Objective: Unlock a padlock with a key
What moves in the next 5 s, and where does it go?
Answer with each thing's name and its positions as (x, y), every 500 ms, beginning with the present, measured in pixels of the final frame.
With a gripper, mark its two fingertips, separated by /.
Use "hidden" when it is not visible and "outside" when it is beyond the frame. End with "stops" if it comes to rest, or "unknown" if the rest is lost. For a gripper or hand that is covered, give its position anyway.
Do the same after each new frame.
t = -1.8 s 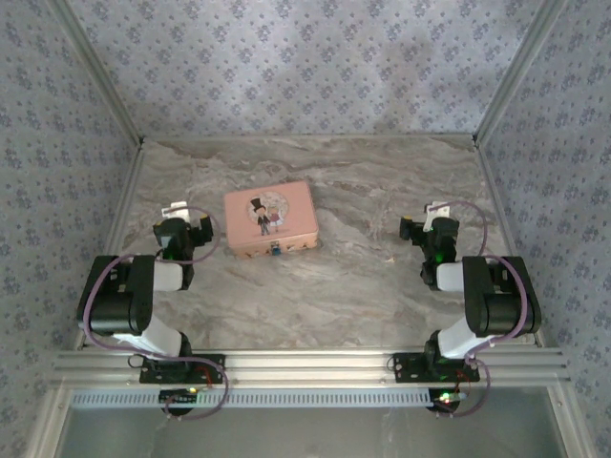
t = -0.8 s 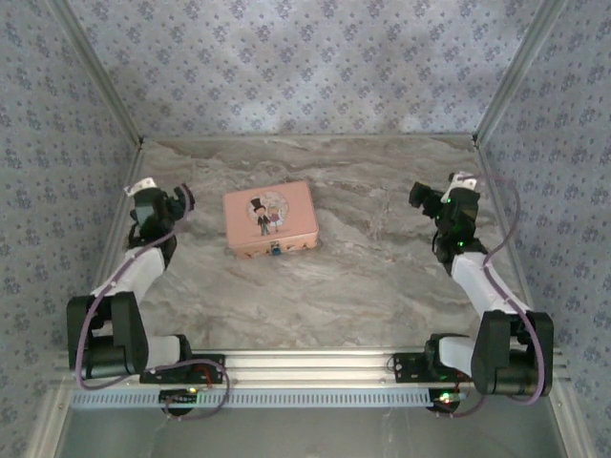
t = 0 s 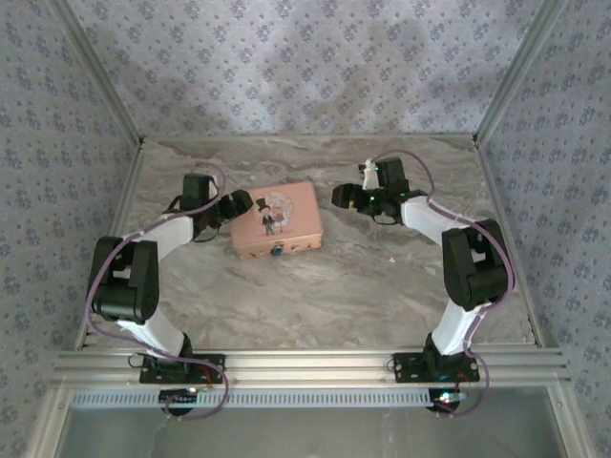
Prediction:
pink tin case: (276, 219) (306, 227) stops
small blue padlock: (277, 251) (308, 259) stops
small keys on a ring: (391, 260) (391, 260) (391, 260) (391, 260) (391, 260) (391, 260) hidden (351, 200) (348, 200) stops
robot's left gripper: (233, 211)/(251, 200) (267, 213)/(286, 206) (259, 217)/(281, 209) (257, 232)/(279, 224) (258, 235)/(279, 225) (258, 235)/(278, 225) (257, 231)/(277, 221) (275, 194)/(296, 186) (307, 191)/(321, 190) (323, 194)/(334, 195) (333, 191)/(341, 192)
robot's right gripper: (332, 196)/(350, 200) (335, 219)/(350, 223) (365, 222)/(385, 227) (391, 241)/(405, 245) (389, 253)/(399, 255) (392, 253)/(392, 253) (395, 232)/(396, 232) (370, 192)/(371, 192) (351, 194)/(352, 194) stops

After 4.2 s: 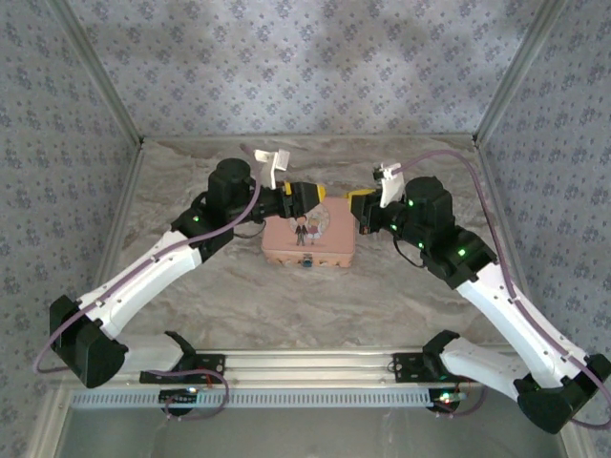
small keys on a ring: (347, 199) (346, 199) (346, 198) (344, 199) (334, 204) (328, 211) (336, 219) (338, 217) (337, 218) (338, 216) (341, 211)
robot's left gripper: (312, 190)/(324, 190) (328, 195)/(339, 197) (337, 191)/(343, 193) (342, 193)/(342, 193) (330, 191)/(330, 191) (326, 208)/(326, 208) (332, 213)/(332, 213) (335, 210)/(335, 210) (336, 211)/(336, 211) (336, 212)/(336, 212) (306, 190)/(318, 188)
robot's right gripper: (349, 194)/(350, 193) (349, 192)/(350, 192) (349, 192)/(350, 192) (350, 192)/(350, 192) (362, 196)/(378, 193) (360, 198)/(368, 200) (353, 200)/(357, 200) (341, 212)/(343, 210) (338, 215)/(339, 213) stops

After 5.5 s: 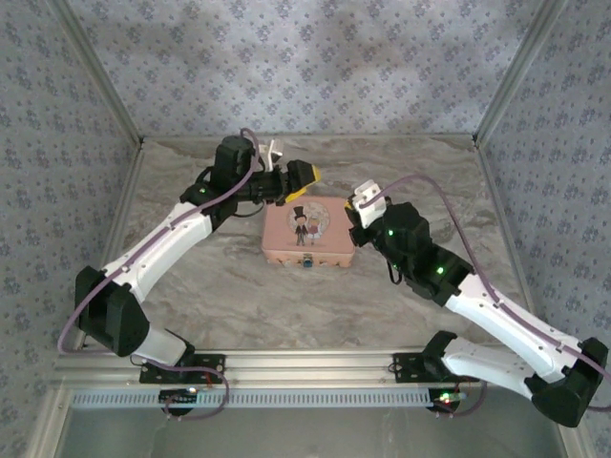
small keys on a ring: (345, 205) (343, 197) (342, 192) (342, 191) (331, 194) (322, 196) (323, 196) (325, 192) stops
robot's left gripper: (306, 188)/(320, 176) (331, 190)/(340, 178) (341, 188)/(346, 180) (345, 186)/(346, 185) (340, 184)/(340, 184) (319, 180)/(319, 180) (323, 180)/(323, 180) (328, 175)/(328, 175) (329, 174)/(329, 174) (328, 174)/(328, 174) (324, 175)/(324, 175)
robot's right gripper: (349, 198)/(349, 198) (340, 198)/(341, 198) (341, 195)/(341, 195) (341, 194)/(341, 194) (352, 199)/(367, 191) (371, 194)/(387, 191) (347, 188)/(354, 190) (330, 189)/(332, 189) (326, 187)/(327, 187) stops

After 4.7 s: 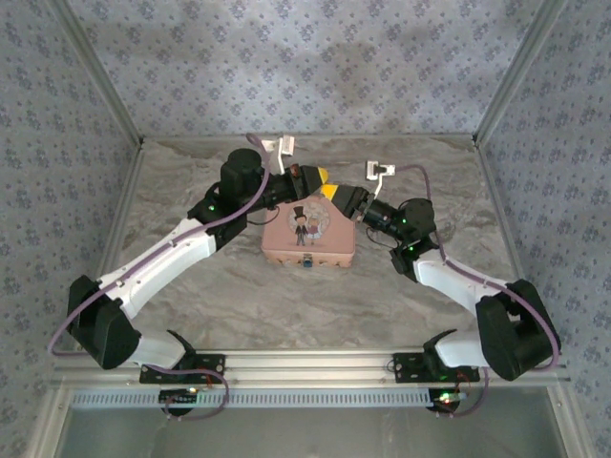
pink tin case: (308, 231) (308, 231) (308, 231) (308, 231) (308, 231) (309, 230) (311, 225) (312, 219) stops
small blue padlock: (307, 262) (307, 262) (307, 262) (307, 262) (307, 262) (307, 262) hidden hidden (308, 247) (311, 246) (314, 244)
small keys on a ring: (323, 190) (324, 191) (326, 192) (330, 192) (336, 190) hidden hidden hidden hidden (324, 251) (322, 250)
robot's left gripper: (327, 174)/(327, 174) (322, 177)/(326, 175) (325, 179)/(326, 178) (326, 179)/(326, 179) (302, 201)/(320, 196) (291, 257)/(314, 252) (292, 244)/(317, 240) (290, 254)/(315, 254) (300, 247)/(323, 253) (312, 247)/(330, 257) (316, 249)/(328, 254)
robot's right gripper: (324, 187)/(324, 187) (325, 188)/(325, 188) (329, 187)/(329, 187) (331, 187)/(331, 187) (345, 177)/(346, 177) (358, 199)/(358, 199) (367, 206)/(367, 206) (362, 209)/(363, 209) (361, 206)/(362, 206) stops

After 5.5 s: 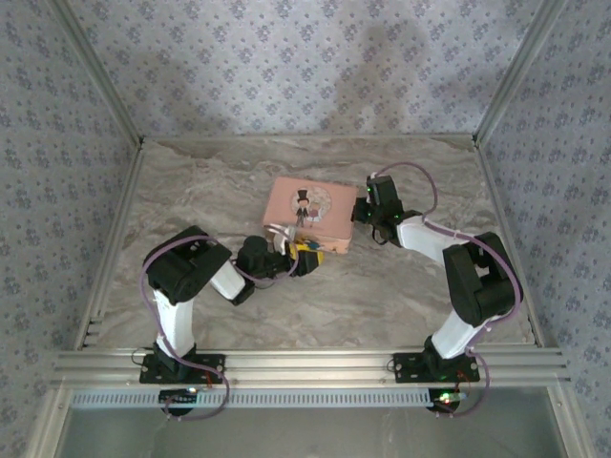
pink tin case: (309, 215) (309, 214) (311, 216) (309, 216) (306, 216) (307, 215) (307, 215) (308, 214) (313, 213) (316, 208) (313, 199)
small keys on a ring: (320, 249) (318, 247) (318, 249) (315, 250) (319, 252) (315, 249) (314, 247) (313, 247) (314, 246) (317, 239) (318, 229)
robot's left gripper: (311, 248)/(323, 253) (306, 244)/(320, 249) (310, 248)/(320, 252) (309, 250)/(318, 255) (312, 249)/(324, 255) (306, 248)/(316, 251) (309, 245)/(313, 246) (310, 243)/(311, 244) (309, 246)/(310, 246) (313, 236)/(314, 236) (311, 223)/(312, 222)
robot's right gripper: (360, 204)/(360, 204) (359, 204)/(359, 204) (360, 203)/(361, 203) (359, 204)/(360, 204) (357, 205)/(358, 205) (357, 205)/(357, 205) (357, 205)/(358, 205) (357, 205)/(358, 205) (367, 203)/(368, 203) (372, 207)/(372, 207) (361, 214)/(361, 215)

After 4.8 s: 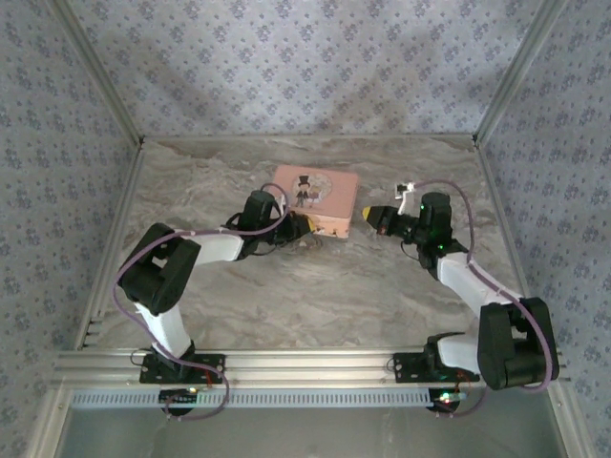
pink tin case: (313, 201) (313, 195) (313, 189) (314, 186) (313, 184) (312, 182) (312, 180) (311, 179) (307, 175) (310, 182) (319, 190)
small keys on a ring: (318, 231) (319, 226) (320, 221) (320, 218) (319, 216) (319, 214) (318, 213) (317, 212) (315, 209) (317, 216) (323, 226)
robot's left gripper: (312, 227)/(314, 226) (313, 219)/(314, 218) (316, 214)/(316, 213) (317, 212)/(318, 211) (317, 211)/(318, 210) (316, 209)/(317, 208) (316, 207)/(317, 206) (316, 207)/(317, 206) (316, 205)/(317, 204) (315, 211)/(316, 210) (321, 221)/(322, 220)
robot's right gripper: (364, 209)/(365, 209) (343, 226)/(343, 226) (329, 229)/(329, 229) (324, 221)/(325, 221) (324, 218)/(324, 218) (323, 215)/(323, 215) (323, 211)/(323, 212) (321, 210)/(321, 211) (316, 207)/(316, 207) (316, 212)/(317, 214) (325, 225)/(326, 228)

